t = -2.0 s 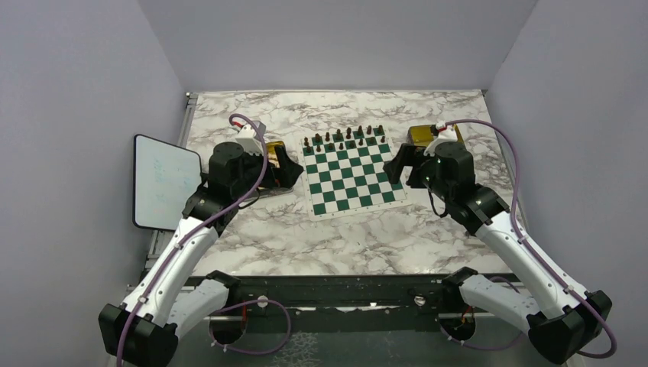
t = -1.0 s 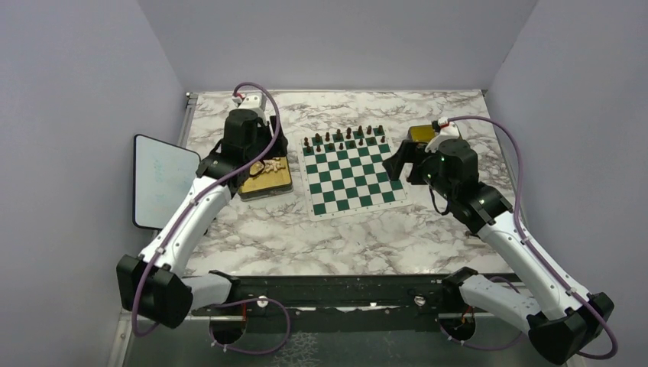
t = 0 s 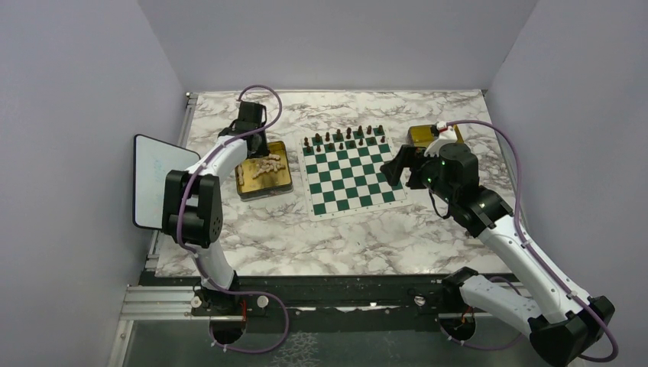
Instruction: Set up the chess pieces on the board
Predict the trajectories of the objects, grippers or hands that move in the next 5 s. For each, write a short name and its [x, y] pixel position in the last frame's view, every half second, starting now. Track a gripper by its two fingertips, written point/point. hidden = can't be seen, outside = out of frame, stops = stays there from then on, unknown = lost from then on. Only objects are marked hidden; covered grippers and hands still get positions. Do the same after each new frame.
robot's left gripper: [256, 154]/[262, 153] [256, 159]/[262, 158] [259, 157]/[261, 157] [257, 156]/[261, 155] [258, 160]/[263, 159] [260, 161]/[262, 160] [260, 150]/[262, 150] [291, 167]/[293, 167] [320, 185]/[323, 185] [345, 195]/[347, 196] [346, 196]/[348, 197]
robot's right gripper: [383, 167]/[410, 167] [383, 167]/[410, 167] [383, 167]/[410, 167] [383, 167]/[410, 168] [383, 168]/[410, 168] [383, 170]/[410, 170] [383, 174]/[410, 175] [387, 179]/[415, 180] [396, 177]/[425, 178] [405, 175]/[434, 178] [406, 178]/[435, 181]

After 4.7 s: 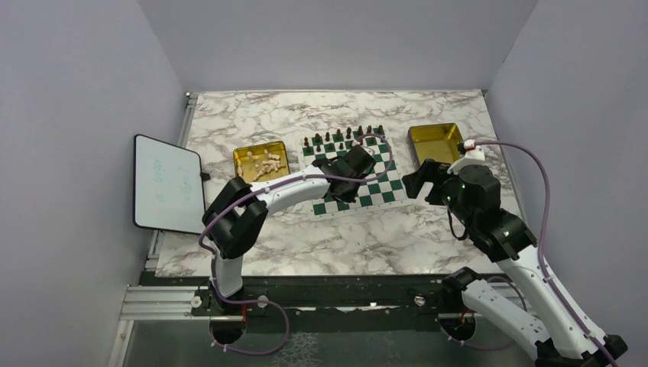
robot's left gripper: [347, 196]/[349, 197] [346, 197]/[348, 198] [345, 199]/[347, 200] [343, 201]/[345, 202] [344, 200]/[347, 201] [340, 198]/[350, 202] [326, 161]/[338, 164] [273, 142]/[281, 142] [266, 158]/[272, 159] [264, 165]/[269, 165] [265, 166]/[268, 166]
robot's right gripper: [405, 177]/[434, 180] [406, 178]/[435, 182] [405, 179]/[435, 182] [405, 182]/[434, 185] [405, 182]/[434, 185] [404, 183]/[433, 186] [402, 185]/[431, 188] stops

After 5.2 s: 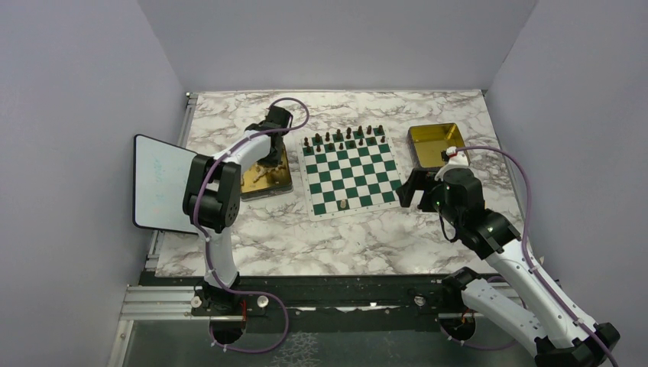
light wooden pawn: [275, 166] hidden hidden hidden hidden hidden hidden hidden hidden hidden [318, 198]
robot's left gripper: [265, 166]/[267, 166] [265, 154]/[267, 154] [281, 144]/[283, 144] [310, 163]/[312, 164] [317, 182]/[319, 182] [321, 186]/[323, 187] [322, 192]/[323, 192] [321, 192]/[323, 192] [319, 193]/[323, 194] [317, 193]/[324, 195] [314, 168]/[321, 169]

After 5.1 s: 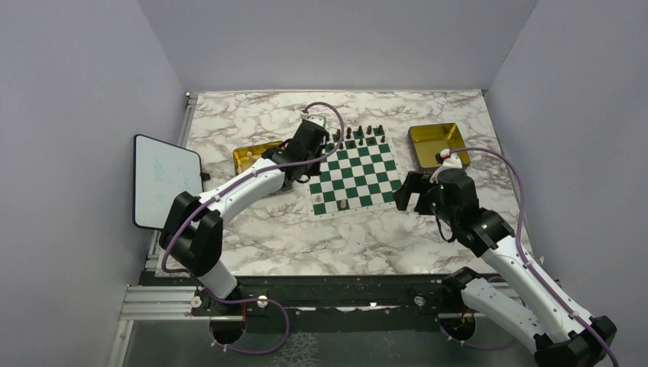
robot's left gripper: [309, 165]/[315, 166] [265, 154]/[271, 153] [254, 158]/[259, 157] [256, 162]/[261, 161] [255, 163]/[261, 162] [256, 165]/[260, 164] [257, 165]/[259, 165] [258, 154]/[260, 154] [284, 155]/[286, 155] [323, 173]/[325, 174] [331, 186]/[333, 186]

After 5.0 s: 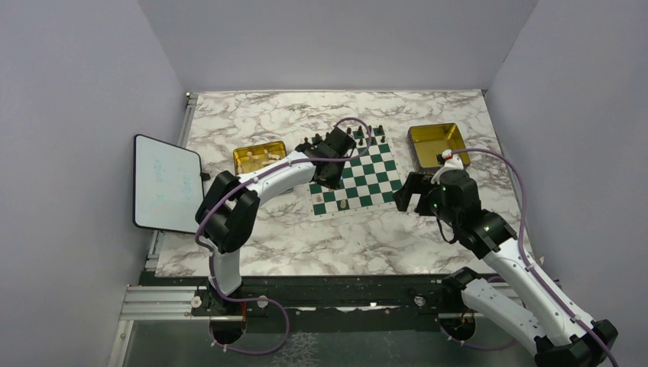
robot's left gripper: [331, 185]/[333, 186] [330, 189]/[332, 189] [330, 189]/[331, 190] [329, 191]/[331, 192] [329, 191]/[331, 192] [329, 193]/[332, 194] [327, 190]/[336, 193] [318, 165]/[325, 166] [265, 150]/[270, 150] [256, 152]/[260, 151] [253, 156]/[258, 155]

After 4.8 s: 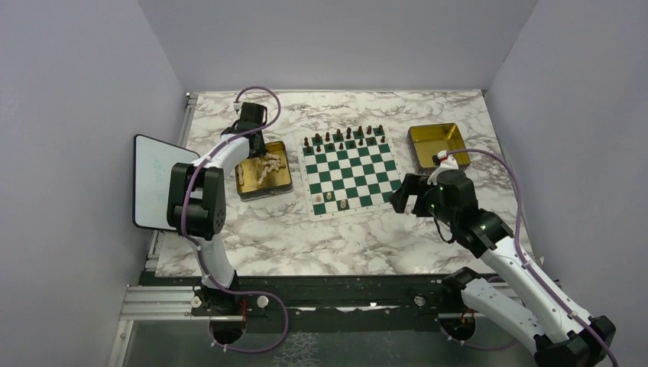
robot's left gripper: [253, 154]/[258, 153] [254, 158]/[259, 157] [255, 158]/[258, 157] [257, 161]/[260, 161] [261, 154]/[263, 154] [286, 153]/[289, 153] [308, 178]/[310, 178] [319, 195]/[321, 196] [319, 202]/[322, 203] stops

